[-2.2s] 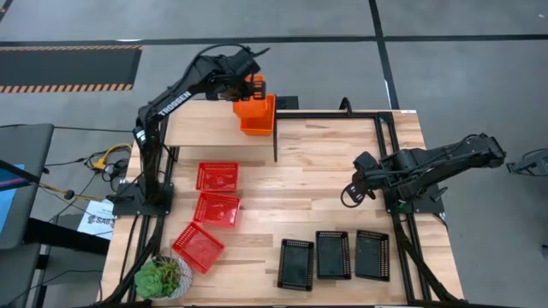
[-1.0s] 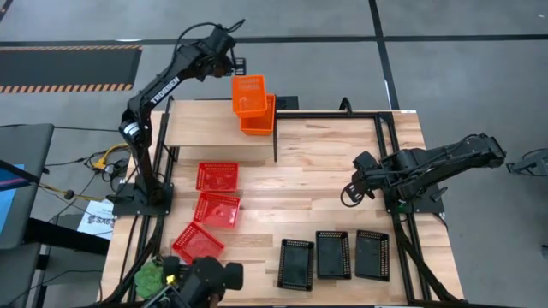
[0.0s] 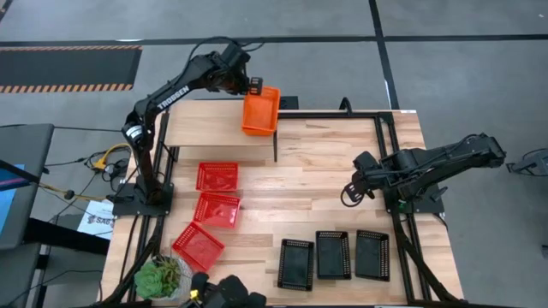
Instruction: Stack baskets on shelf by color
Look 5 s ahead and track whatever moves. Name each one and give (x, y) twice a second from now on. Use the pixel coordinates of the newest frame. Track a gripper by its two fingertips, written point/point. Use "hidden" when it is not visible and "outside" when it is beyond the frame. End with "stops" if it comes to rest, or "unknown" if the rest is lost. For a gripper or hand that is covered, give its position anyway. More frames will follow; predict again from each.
robot's left gripper: (246, 90)/(247, 90) (235, 75)/(237, 75) (257, 115)/(258, 116) (264, 134)/(266, 135) (269, 127)/(270, 128) (268, 129)/(270, 130) (262, 135)/(264, 137) (234, 157)/(241, 167) (230, 180)/(234, 190) (229, 186)/(231, 195) (229, 185)/(232, 194)
robot's right gripper: (354, 183)/(359, 179) (354, 183)/(359, 179) (354, 183)/(359, 179) (352, 185)/(356, 181) (340, 186)/(344, 182) (334, 186)/(338, 182) stops

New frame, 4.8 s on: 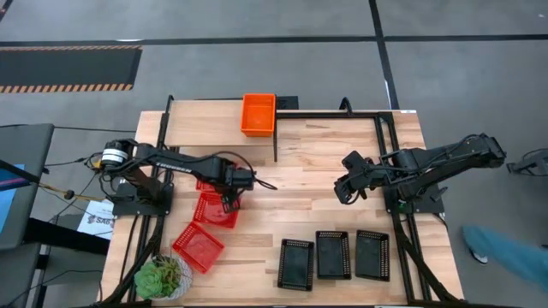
red plastic basket: (217, 176) (215, 180) (219, 184) (232, 186) (232, 170) (221, 144) (210, 117) (216, 115) (223, 113) stops
red plastic basket: (217, 210) (223, 214) (231, 216) (237, 220) stops
robot's left gripper: (229, 185)/(232, 194) (232, 187)/(233, 190) (236, 187)/(236, 187) (255, 185)/(255, 185) (261, 169)/(261, 169) (241, 139)/(241, 139) (225, 98)/(225, 98) (231, 100)/(231, 100) (237, 95)/(237, 95) stops

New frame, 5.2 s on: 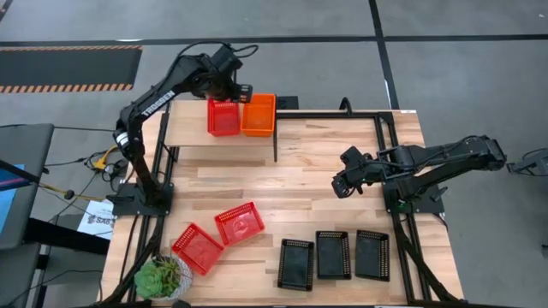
red plastic basket: (239, 223) (239, 223) (239, 223) (239, 223) (238, 223) (238, 222) (237, 222) (250, 214) (262, 167) (234, 106) (220, 92)
robot's left gripper: (232, 98)/(238, 99) (240, 134)/(247, 139) (242, 169)/(249, 178) (232, 194)/(237, 203) (231, 205)/(235, 212) (233, 204)/(237, 210) (231, 208)/(231, 209) (241, 202)/(241, 202) (251, 156)/(251, 156) (216, 99)/(216, 99) (208, 95)/(208, 95)
robot's right gripper: (332, 179)/(336, 175) (324, 181)/(328, 177) (307, 172)/(308, 159) (302, 195)/(304, 182) (323, 207)/(325, 195) (351, 188)/(353, 179) (355, 184)/(357, 175) (354, 178)/(357, 168) (354, 175)/(358, 165) (353, 168)/(358, 159) (353, 164)/(359, 156)

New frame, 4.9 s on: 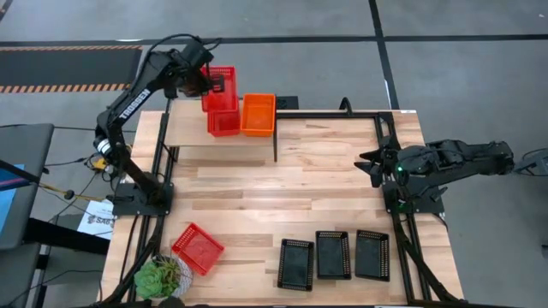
red plastic basket: (219, 89) (225, 104) (226, 107) (226, 110) stops
robot's left gripper: (205, 92)/(205, 92) (212, 106)/(212, 106) (212, 109)/(212, 109) (209, 109)/(215, 108) (216, 121)/(223, 122) (228, 162)/(231, 169) (232, 199)/(231, 207) (221, 234)/(218, 242) (212, 236)/(208, 242) (213, 235)/(211, 239) (217, 229)/(216, 229)

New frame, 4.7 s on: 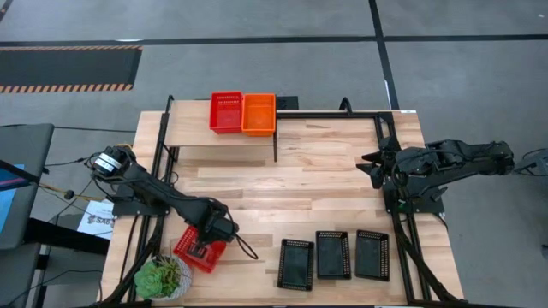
red plastic basket: (200, 248) (211, 239) (237, 215) (266, 194) (280, 156) (259, 98) (228, 82) (225, 92) (228, 103) (230, 108) (229, 112)
robot's left gripper: (212, 236)/(212, 237) (220, 223)/(219, 223) (245, 202)/(245, 203) (259, 184)/(259, 185) (282, 152)/(282, 152) (242, 77)/(243, 77) (207, 76)/(207, 76) (210, 96)/(210, 96) (217, 103)/(218, 103) (215, 109)/(215, 109) (213, 107)/(214, 107)

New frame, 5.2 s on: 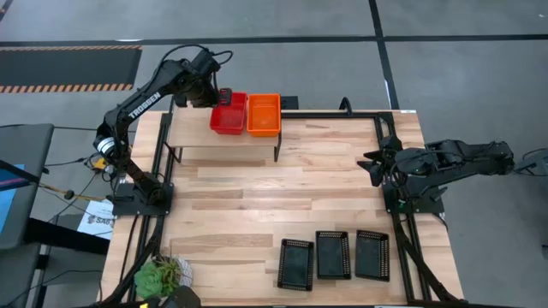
black plastic basket: (295, 264) (295, 264) (295, 264) (295, 264) (295, 264) (295, 265) (265, 266) (230, 268) (211, 265) (209, 261) (209, 260)
black plastic basket: (333, 255) (333, 255) (333, 255) (333, 255) (333, 255) (331, 255) (300, 259) (263, 261) (238, 246) (232, 232) (231, 229)
black plastic basket: (372, 255) (372, 255) (372, 255) (372, 255) (372, 255) (368, 256) (333, 262) (297, 261) (267, 233) (265, 220) (265, 219)
robot's left gripper: (212, 106)/(216, 106) (219, 110)/(226, 109) (242, 117)/(247, 117) (261, 154)/(266, 159) (268, 162)/(272, 168) (262, 175)/(265, 182) (236, 182)/(236, 189) (220, 172)/(220, 180) (215, 176)/(215, 183) (202, 179)/(201, 187) (216, 179)/(219, 188)
robot's right gripper: (356, 163)/(363, 155) (356, 163)/(363, 155) (356, 163)/(363, 156) (360, 208)/(366, 200) (377, 253)/(380, 244) (356, 254)/(358, 250) (319, 264)/(320, 260) (284, 263)/(283, 259) (244, 236)/(244, 232) (244, 215)/(244, 211) (289, 236)/(290, 231)

